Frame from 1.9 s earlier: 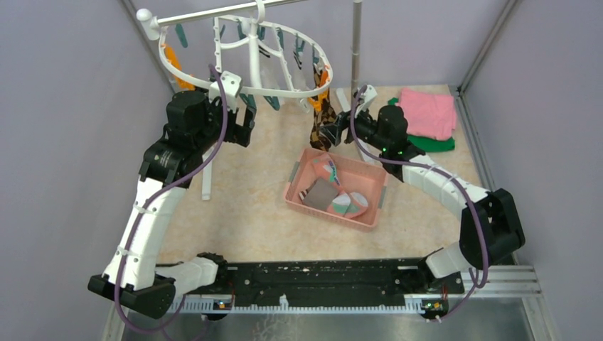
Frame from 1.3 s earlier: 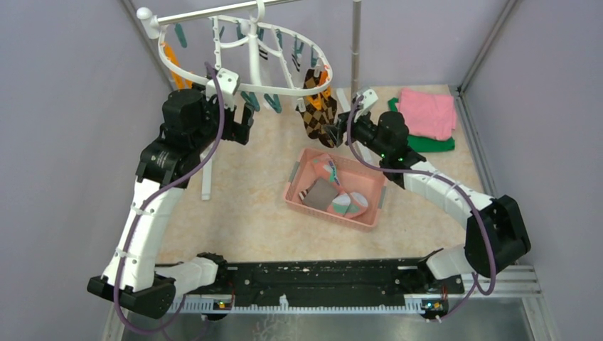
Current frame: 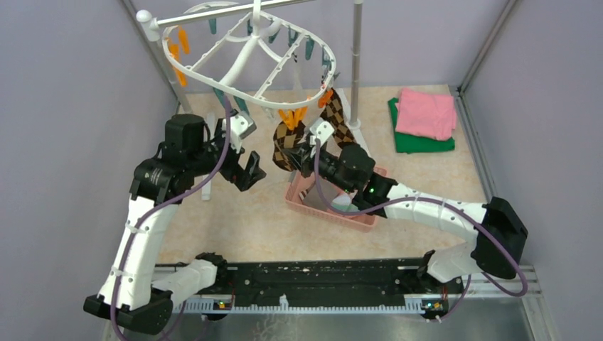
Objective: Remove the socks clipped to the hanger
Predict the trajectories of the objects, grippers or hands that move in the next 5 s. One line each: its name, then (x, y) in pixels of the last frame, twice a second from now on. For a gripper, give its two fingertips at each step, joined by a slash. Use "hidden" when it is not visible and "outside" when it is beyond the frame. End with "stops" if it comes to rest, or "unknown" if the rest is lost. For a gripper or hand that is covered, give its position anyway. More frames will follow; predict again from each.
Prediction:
brown argyle sock: (287, 145) (276, 153) (264, 158) (244, 162) (236, 160) (252, 159) (261, 152) (258, 154) (253, 156) (243, 158) (239, 155)
brown argyle sock: (336, 118) (321, 125) (312, 129) (310, 131) (309, 132) (309, 130) (311, 128) (314, 128) (308, 129) stops
white sock with black stripes: (325, 94) (325, 104) (324, 107) (320, 104) (323, 111) (325, 108) (329, 104) (325, 101) stops
white sock with black stripes: (297, 76) (306, 78) (309, 78) (307, 78) (312, 84) (316, 83) (315, 80) (306, 77) (311, 79) (315, 80) (310, 77)
robot's left gripper: (245, 152)/(265, 173) (250, 153)/(268, 177) (258, 131)/(278, 150) (241, 122)/(267, 136) (234, 120)/(259, 130) (229, 128)/(254, 141) (238, 155)/(257, 176) (239, 157)/(259, 176) (239, 156)/(257, 172) (238, 158)/(238, 158) (232, 155)/(232, 155)
robot's right gripper: (282, 148)/(283, 147) (265, 161)/(265, 161) (260, 165)/(261, 164) (239, 163)/(239, 163) (225, 162)/(226, 161) (241, 162)/(241, 162) (252, 149)/(253, 149) (242, 139)/(243, 139) (236, 150)/(236, 150) (233, 149)/(233, 149) (250, 151)/(263, 146)

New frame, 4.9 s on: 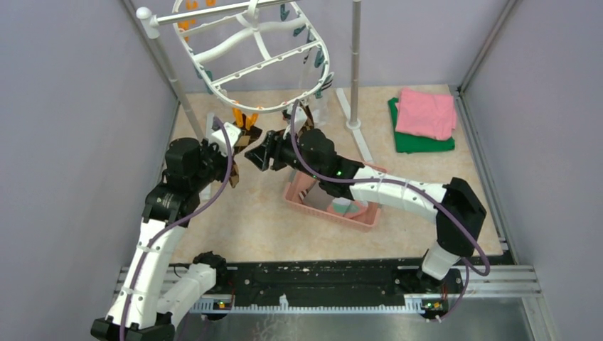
brown argyle sock: (239, 155) (239, 155) (240, 153) (240, 153) (241, 154) (242, 156) (243, 162) (244, 167) (248, 172) (256, 183) (268, 184)
robot's left gripper: (232, 156)/(232, 156) (234, 156)/(234, 156) (236, 156)/(236, 156) (237, 157)/(237, 157) (237, 157)/(237, 157) (240, 157)/(240, 157) (242, 159)/(242, 159) (247, 169)/(247, 169) (245, 177)/(245, 177) (246, 187)/(246, 187) (270, 179)/(270, 179)
robot's right gripper: (246, 153)/(259, 149) (252, 136)/(265, 127) (248, 118)/(261, 109) (246, 117)/(260, 109) (245, 117)/(256, 111) (242, 118)/(254, 112) (248, 112)/(252, 110) stops

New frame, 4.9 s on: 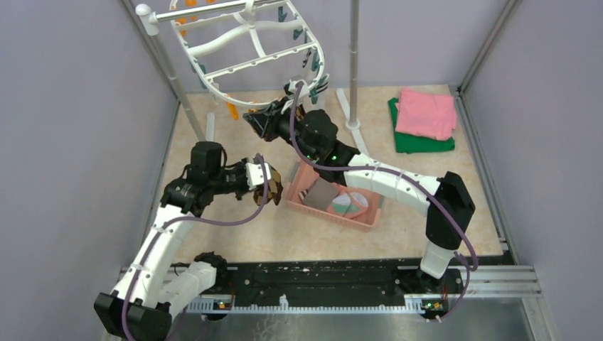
brown argyle sock: (268, 186) (270, 170) (269, 165) (288, 171) (320, 196) stops
brown argyle sock: (299, 126) (304, 127) (310, 127) (304, 126) (293, 137) (283, 146) (274, 153) (272, 162) (269, 166) (266, 163) (265, 162)
white sock with black stripes: (318, 102) (323, 101) (327, 104) (326, 97) (330, 94) (322, 106) (317, 112) (323, 99) (324, 102) (324, 105) (323, 107)
white sock with black stripes: (307, 79) (312, 78) (313, 80) (307, 76) (309, 77) (309, 86) (313, 92) (317, 85) (318, 91) stops
robot's left gripper: (267, 181)/(267, 181) (269, 166)/(269, 166) (268, 161)/(268, 161) (287, 167)/(287, 167) (317, 161)/(317, 190) (292, 149)/(299, 183) (266, 152)/(283, 182) (261, 155)/(280, 181) (264, 158)/(278, 174) (267, 166)/(267, 166) (266, 165)/(266, 165)
robot's right gripper: (246, 113)/(249, 112) (251, 133)/(271, 125) (307, 122)/(326, 116) (302, 122)/(303, 122) (297, 116)/(297, 116) (292, 126)/(292, 125) (267, 148)/(267, 148) (263, 149)/(263, 149) (261, 148)/(261, 147) (263, 150)/(271, 145) (272, 116)/(286, 112)

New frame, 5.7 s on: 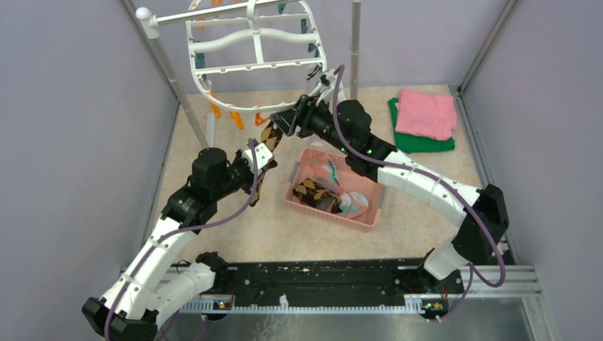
white round clip hanger: (257, 50) (256, 48) (250, 46) (247, 45) (243, 47) (245, 48) (252, 49) (263, 45) stops
brown argyle sock: (264, 161) (263, 163) (267, 184) (294, 193) (311, 203) (317, 204) stops
white sock with black stripes: (319, 115) (318, 113) (314, 114) (310, 113) (306, 114) (308, 114) (314, 115) (316, 119) (308, 128) (301, 127) (303, 130)
white sock with black stripes: (318, 93) (318, 92) (314, 93) (314, 95) (309, 95) (309, 95) (313, 95) (325, 99) (332, 101) (325, 98) (327, 99)
robot's left gripper: (266, 167)/(266, 167) (267, 167)/(267, 167) (266, 184)/(266, 184) (298, 183)/(298, 183) (320, 181)/(320, 184) (311, 165)/(313, 195) (268, 138)/(280, 163) (234, 107)/(252, 124) (224, 101)/(244, 116) (221, 100)/(241, 115) (219, 105)/(248, 128)
robot's right gripper: (272, 115)/(284, 113) (273, 111)/(276, 110) (272, 110)/(273, 110) (268, 113)/(269, 112) (266, 114)/(267, 113) (267, 114)/(269, 113) (273, 117)/(275, 117) (278, 133)/(290, 129) (308, 155)/(322, 146) (303, 139)/(310, 135) (287, 145)/(288, 145)

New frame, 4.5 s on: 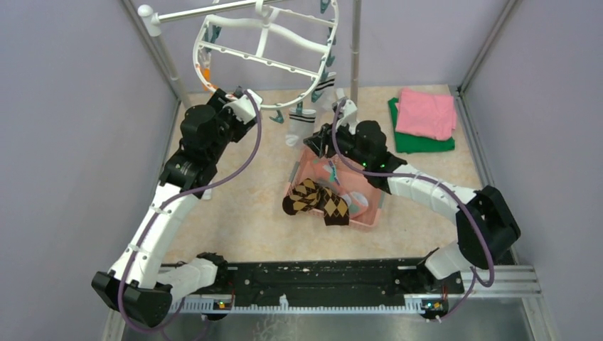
white sock with black stripes: (301, 127) (302, 130) (308, 128) (305, 129) (280, 157) (262, 158) (253, 154) (252, 155) (253, 159) stops
white sock with black stripes: (325, 98) (327, 99) (333, 95) (331, 91) (323, 113) (309, 121) (298, 123) (300, 125) stops
robot's left gripper: (222, 100)/(241, 115) (220, 104)/(248, 126) (220, 110)/(248, 131) (224, 121)/(251, 144) (233, 134)/(257, 158) (242, 153)/(262, 178) (240, 149)/(262, 170) (242, 145)/(260, 161) (249, 154)/(249, 154) stops
robot's right gripper: (304, 140)/(312, 135) (287, 145)/(288, 145) (313, 139)/(329, 128) (305, 125)/(307, 123) (278, 148)/(278, 148) (252, 137)/(252, 137) (245, 138)/(246, 138) (243, 142)/(243, 142) (251, 146)/(260, 145) (257, 130)/(274, 122) (253, 121)/(266, 114)

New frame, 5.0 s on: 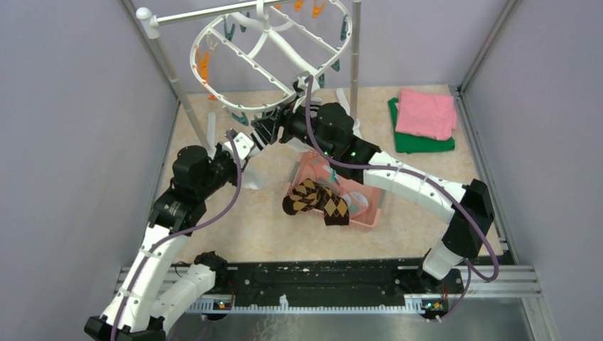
white sock with black stripes: (252, 162) (252, 161) (252, 164) (254, 169) (268, 182) (299, 191) (323, 180) (332, 191) stops
robot's left gripper: (249, 155)/(249, 155) (250, 156)/(250, 156) (250, 156)/(250, 156) (251, 171)/(251, 171) (267, 174)/(267, 174) (301, 183)/(301, 183) (324, 160)/(323, 177) (293, 161)/(295, 192) (252, 136)/(270, 164) (238, 105)/(260, 129) (242, 105)/(246, 110)
robot's right gripper: (253, 121)/(266, 114) (253, 117)/(262, 112) (254, 116)/(258, 114) (252, 111)/(254, 111) (252, 113)/(253, 112) (251, 114)/(252, 113) (253, 113)/(254, 112) (253, 113)/(255, 113) (258, 123)/(259, 122) (259, 122)/(260, 121) (260, 120)/(264, 118)

